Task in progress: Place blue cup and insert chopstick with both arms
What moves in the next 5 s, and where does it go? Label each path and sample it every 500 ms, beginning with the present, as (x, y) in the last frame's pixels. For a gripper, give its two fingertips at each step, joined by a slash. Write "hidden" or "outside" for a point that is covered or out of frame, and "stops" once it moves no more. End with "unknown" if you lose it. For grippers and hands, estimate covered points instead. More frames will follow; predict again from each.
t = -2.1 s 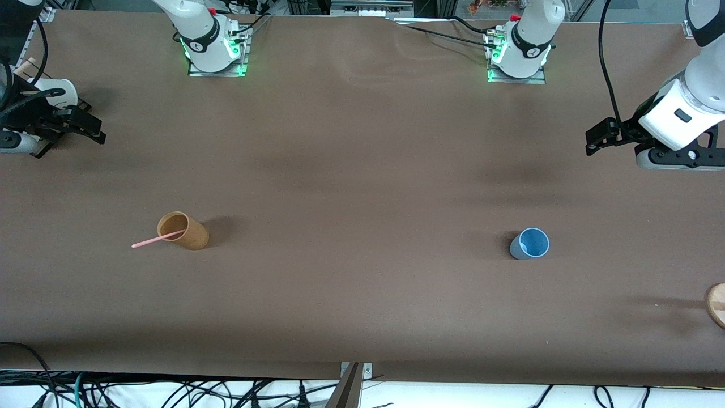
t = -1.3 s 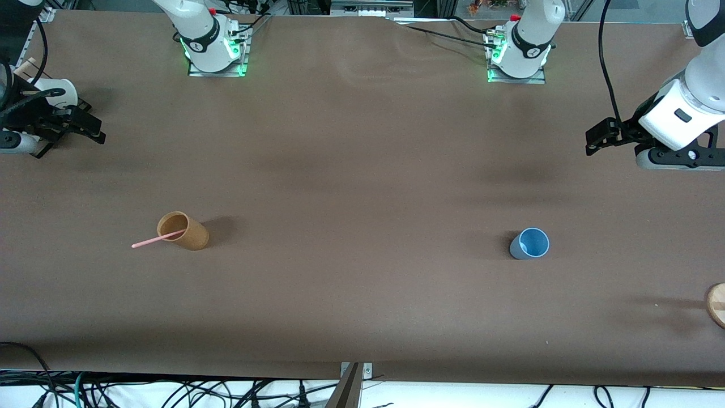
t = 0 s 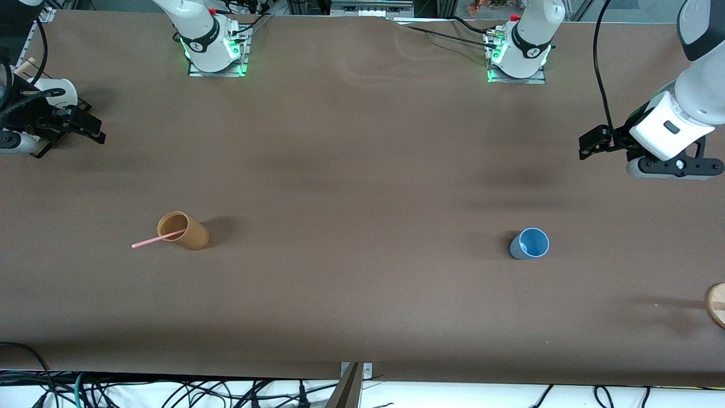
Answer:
pink chopstick: (164, 237) (164, 237) (164, 237) (164, 237) (164, 237) (164, 237) (164, 237) (163, 238) (162, 238) (159, 241) (141, 237)
robot's left gripper: (580, 156)/(624, 158) (559, 170)/(600, 173) (519, 203)/(555, 207) (508, 218)/(542, 222) (501, 231)/(533, 234) (498, 239)/(529, 242) (508, 243)/(520, 244) (510, 245)/(512, 246) (431, 225)/(433, 225) (370, 205)/(372, 205) (358, 205)/(360, 205)
robot's right gripper: (58, 139)/(101, 140) (57, 139)/(101, 140) (59, 140)/(102, 141) (74, 155)/(115, 155) (101, 190)/(134, 200) (138, 223)/(163, 234) (152, 231)/(169, 239) (154, 233)/(167, 239) (159, 236)/(162, 237) (156, 239)/(158, 240) (136, 238)/(138, 239)

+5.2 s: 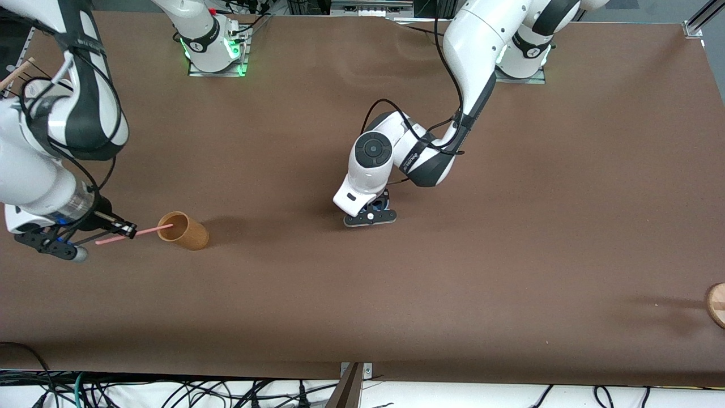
pink chopstick: (134, 235) (131, 213) (173, 194) (256, 182) (333, 182) (350, 188) (355, 196) stops
robot's left gripper: (357, 206)/(363, 206) (339, 205)/(367, 201) (380, 204)/(416, 202) (480, 225)/(517, 224) (588, 209)/(626, 204) (610, 179)/(652, 177) (605, 168)/(648, 166) (602, 167)/(644, 165) (596, 166)/(639, 166) stops
robot's right gripper: (127, 232)/(130, 233) (107, 210)/(111, 211) (160, 193)/(163, 194) (254, 180)/(256, 182) (330, 179)/(332, 181) (348, 184)/(350, 186) (349, 188)/(352, 190) (343, 179)/(363, 196) (299, 163)/(331, 185) (194, 168)/(233, 185) (83, 162)/(126, 165)

